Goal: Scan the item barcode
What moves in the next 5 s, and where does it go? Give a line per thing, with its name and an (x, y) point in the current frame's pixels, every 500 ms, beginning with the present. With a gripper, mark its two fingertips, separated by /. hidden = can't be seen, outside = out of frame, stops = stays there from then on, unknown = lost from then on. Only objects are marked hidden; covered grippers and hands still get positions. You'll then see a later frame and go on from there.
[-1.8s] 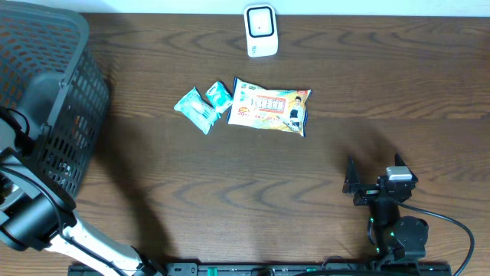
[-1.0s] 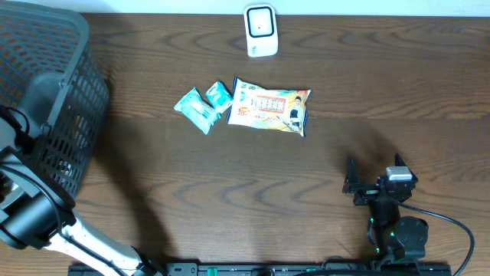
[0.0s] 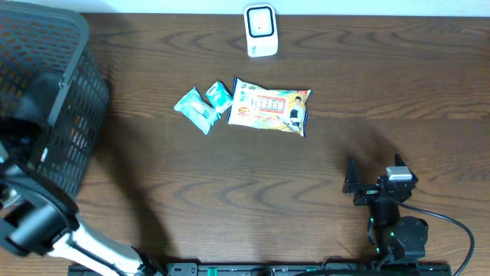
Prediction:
dark green square box with white ring: hidden hidden (158, 43) (192, 72) (225, 113) (234, 135) stops
robot's left gripper: (29, 165)/(39, 144) outside (95, 42)/(115, 25) (190, 72)/(213, 66) (217, 115)/(238, 113) (218, 126)/(247, 125) (200, 110)/(231, 105) (167, 79)/(204, 74) (4, 37)/(44, 10) outside outside/(14, 71)

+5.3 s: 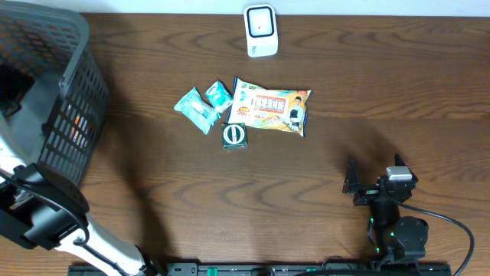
small orange packet: (80, 130) (80, 130) (80, 130) (79, 131) (78, 133) (76, 139) (75, 143) hidden (70, 18) (186, 56) (215, 105)
robot's left gripper: outside/(23, 95) outside/(26, 100) (27, 128)/(56, 104) (48, 134)/(73, 113) (58, 144)/(82, 125) (66, 144)/(80, 133) (67, 134)/(68, 132) outside (66, 13)/(68, 10) (184, 60)/(187, 60) (211, 92)/(215, 92)

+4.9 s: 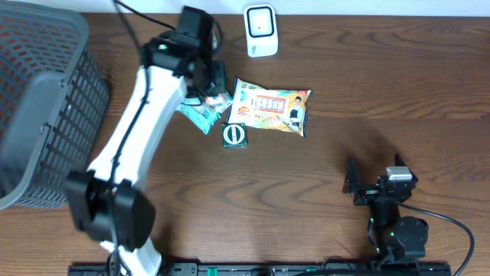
small orange packet: (217, 100) (207, 127) (201, 134) (196, 134) (194, 134) (194, 135) (194, 137) (190, 145) stops
robot's left gripper: (211, 87)/(213, 87) (201, 112)/(220, 112) (189, 110)/(220, 110) (159, 102)/(199, 98) (169, 105)/(187, 103) (191, 114)/(196, 113) (191, 126)/(196, 125) (184, 135)/(194, 133) (163, 123)/(195, 120) (132, 164)/(176, 154) (108, 199)/(147, 172)

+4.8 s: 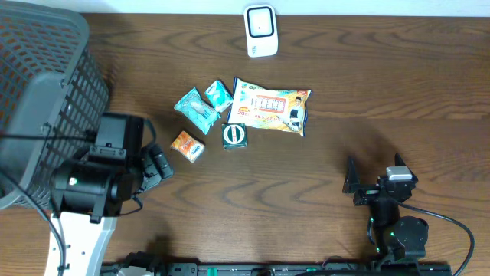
robot's left gripper: (113, 188)/(155, 166) (100, 207)/(139, 177) stops
robot's right gripper: (351, 157)/(393, 155) (344, 159)/(384, 154) (321, 173)/(340, 165) (326, 173)/(343, 158) (359, 168)/(376, 146) (360, 114)/(400, 104) (298, 78)/(337, 66) (292, 84)/(332, 73) (284, 81)/(323, 69) (275, 81)/(285, 79) (273, 99)/(273, 99)

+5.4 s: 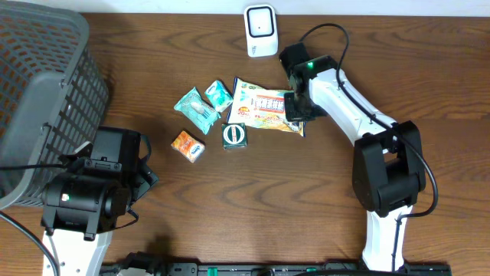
large yellow and white snack bag: (269, 107) (269, 107) (271, 106) (273, 106) (274, 105) (274, 105) (299, 112) (305, 112) (304, 113) (302, 117) (299, 121)
robot's right gripper: (305, 117)/(305, 117) (297, 97)/(297, 97) (266, 103)/(266, 103) (312, 120)/(312, 120) (288, 74)/(293, 74) (239, 89)/(247, 89) (284, 122)/(286, 121) (290, 110)/(308, 109) (323, 77)/(361, 83) (328, 90)/(362, 95) (313, 131)/(347, 136)

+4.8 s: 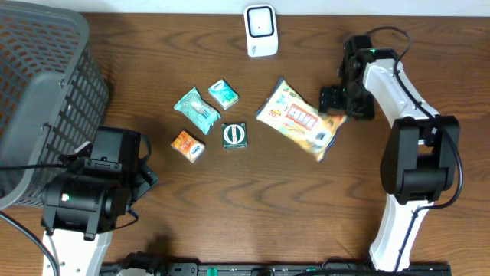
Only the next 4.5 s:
large yellow and white snack bag: (301, 119) (296, 124) (294, 126) (294, 126) (294, 126) (293, 126) (292, 126) (292, 126) (298, 123) (304, 120)
robot's right gripper: (320, 115)/(353, 120) (311, 131)/(346, 137) (300, 111)/(332, 112) (263, 114)/(278, 110) (275, 150)/(286, 148) (331, 148)/(334, 148) (282, 124)/(283, 124) (278, 154)/(279, 154) (325, 127)/(327, 127) (294, 63)/(302, 63)

